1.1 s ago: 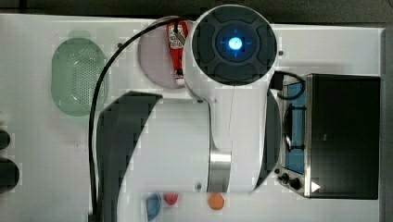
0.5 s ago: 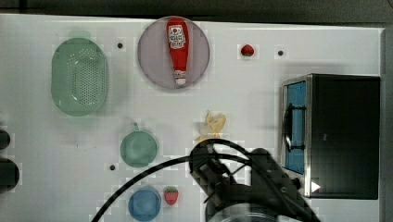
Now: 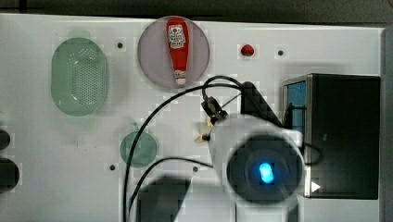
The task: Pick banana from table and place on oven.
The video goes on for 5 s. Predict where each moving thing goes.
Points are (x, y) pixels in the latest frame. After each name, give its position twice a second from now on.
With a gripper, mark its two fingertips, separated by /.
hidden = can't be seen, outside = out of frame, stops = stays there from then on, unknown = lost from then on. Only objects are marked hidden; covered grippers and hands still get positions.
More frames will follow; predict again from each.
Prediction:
peeled toy banana: (212, 129) (212, 129) (212, 129) (212, 129) (213, 129) (213, 129) (226, 121) (269, 113) (328, 133) (340, 148) hidden
gripper: (238, 144)/(214, 111) (225, 151)/(209, 127) (228, 136)/(213, 113) (224, 144)/(212, 127) (219, 137)/(213, 128) (221, 129)/(214, 120) (232, 127)/(225, 116) (290, 117)/(281, 103) (352, 143)/(344, 130) (358, 158)/(349, 146) (354, 146)/(340, 129)

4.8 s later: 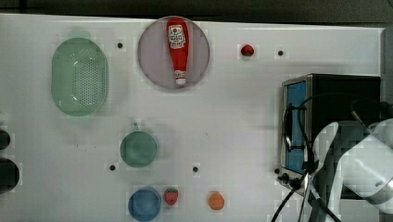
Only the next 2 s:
gripper: (355, 155)/(344, 142) (356, 148)/(333, 122) (327, 144)/(301, 119) (205, 144)/(169, 116) (187, 165)/(149, 128)

